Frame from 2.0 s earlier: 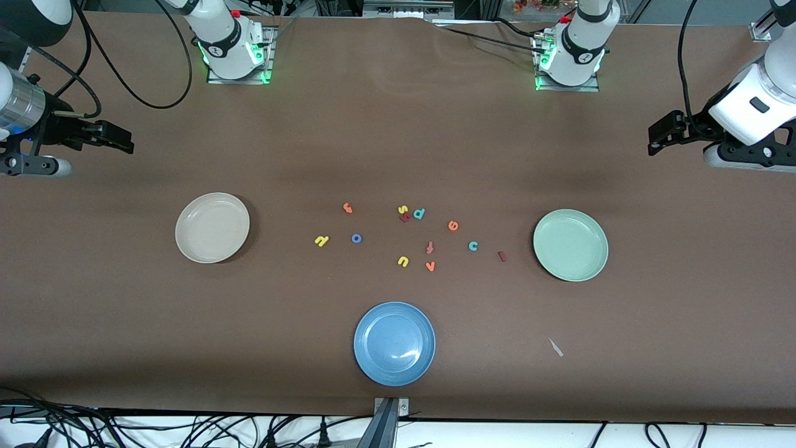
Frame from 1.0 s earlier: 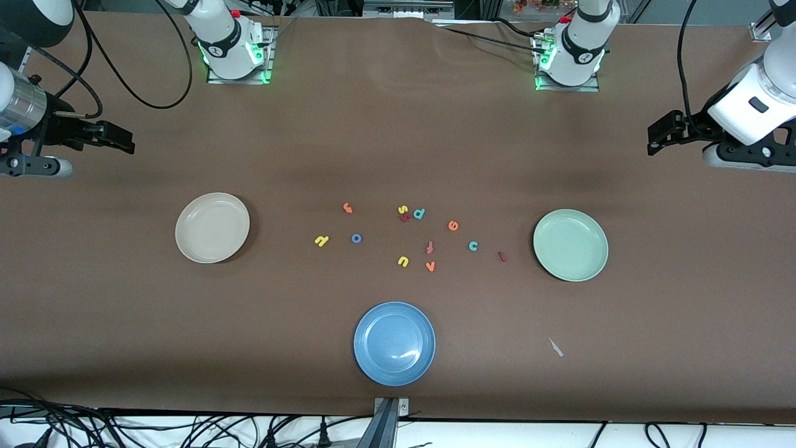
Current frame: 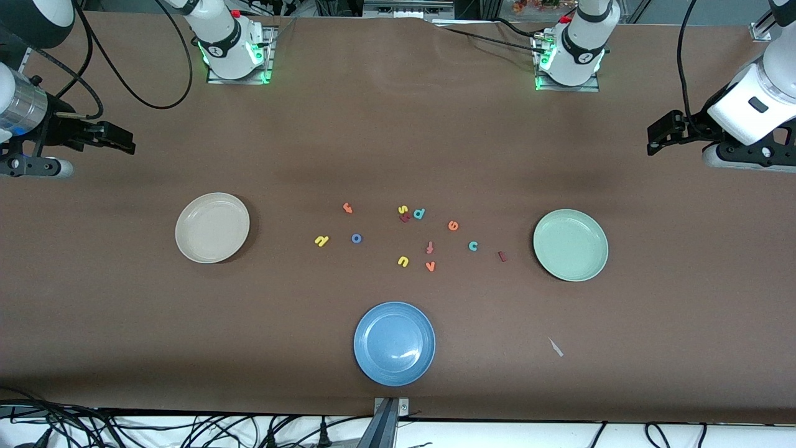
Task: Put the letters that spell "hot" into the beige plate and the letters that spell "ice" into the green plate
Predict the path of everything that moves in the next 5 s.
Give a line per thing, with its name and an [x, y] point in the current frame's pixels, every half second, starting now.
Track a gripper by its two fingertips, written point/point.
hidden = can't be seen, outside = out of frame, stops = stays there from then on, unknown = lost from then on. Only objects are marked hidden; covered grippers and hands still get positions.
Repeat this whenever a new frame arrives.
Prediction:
robot's left gripper: [650, 151]/[700, 154] [649, 149]/[699, 153] [649, 149]/[699, 153] [649, 149]/[700, 153] [646, 151]/[696, 155] [579, 187]/[620, 194] [521, 231]/[557, 236] [496, 249]/[529, 243] [489, 249]/[516, 242] [493, 252]/[506, 248] [498, 252]/[501, 251]
robot's right gripper: [86, 147]/[132, 150] [86, 147]/[132, 150] [86, 147]/[132, 150] [89, 149]/[135, 152] [119, 159]/[163, 160] [191, 189]/[229, 197] [265, 213]/[293, 233] [305, 230]/[325, 254] [307, 230]/[326, 254] stops

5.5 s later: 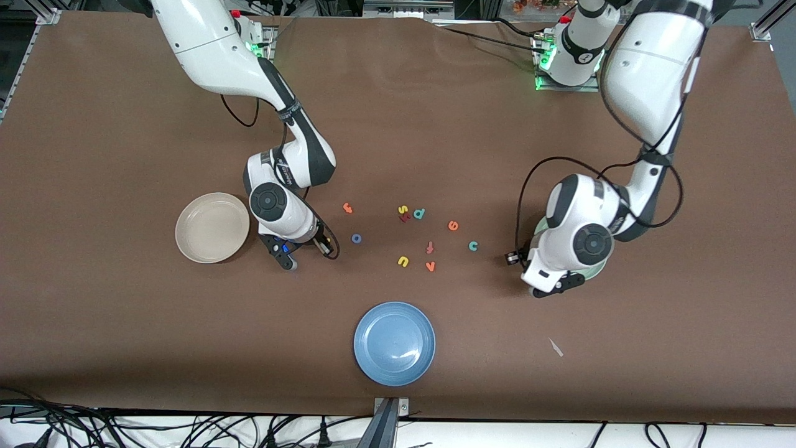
robot's left gripper: [518, 252]/[520, 252] [572, 237]/[575, 236] [556, 235]/[575, 233] [519, 235]/[552, 236] [469, 228]/[501, 238] [462, 242]/[493, 250] [467, 242]/[479, 245] [464, 239]/[476, 242] [468, 240]/[481, 243] [470, 242]/[479, 244] [485, 247]/[492, 249]
robot's right gripper: [320, 239]/[326, 245] [303, 232]/[310, 237] [248, 217]/[256, 220] [204, 217]/[214, 217] [218, 211]/[250, 209] [282, 206]/[314, 199] [316, 207]/[347, 199] [326, 209]/[356, 200] [334, 212]/[355, 206] [340, 214]/[353, 210] [343, 213]/[349, 211]

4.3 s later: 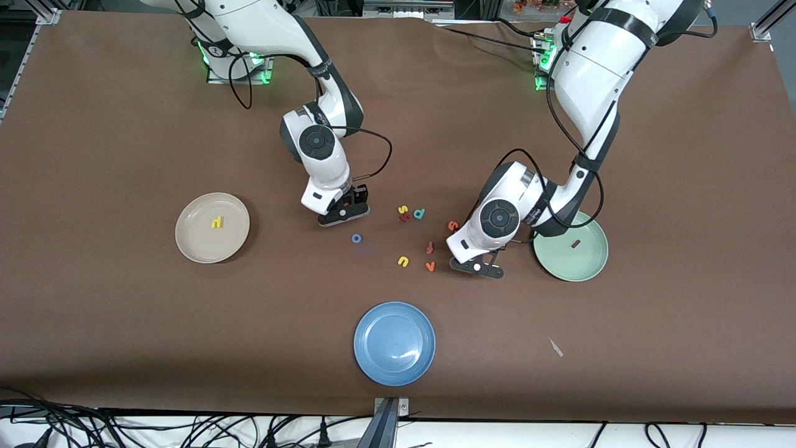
robot's left gripper: [469, 241]/[479, 244] [474, 244]/[481, 246] [519, 243]/[527, 244] [557, 233]/[565, 235] [548, 232]/[572, 237] [499, 223]/[533, 231] [444, 206]/[476, 215] [447, 215]/[460, 219] [446, 218]/[458, 222] stops
robot's right gripper: [337, 214]/[355, 209] [342, 213]/[352, 210] [343, 213]/[349, 211] [305, 218]/[311, 217] [235, 214]/[242, 213] [212, 217]/[228, 216] [247, 218]/[279, 224] [300, 226]/[330, 239] [330, 223]/[359, 237] [338, 226]/[367, 238] [342, 229]/[370, 240]

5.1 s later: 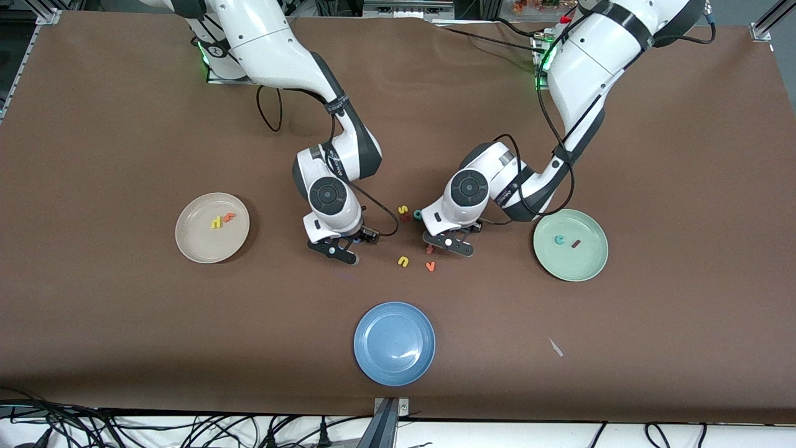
robot's left gripper: [449, 223]/[457, 226] [466, 227]/[474, 230] [541, 238]/[550, 241] [559, 229]/[571, 233] [572, 225]/[609, 236] [612, 197]/[659, 204] [658, 161]/[710, 165] [655, 153]/[707, 158] stops
robot's right gripper: [343, 229]/[368, 239] [352, 234]/[362, 238] [353, 234]/[361, 237] [316, 230]/[326, 231] [250, 220]/[260, 221] [208, 215]/[219, 214] [202, 218]/[235, 218] [204, 213]/[238, 214] [178, 203]/[217, 204] [105, 156]/[151, 154] [75, 143]/[126, 141]

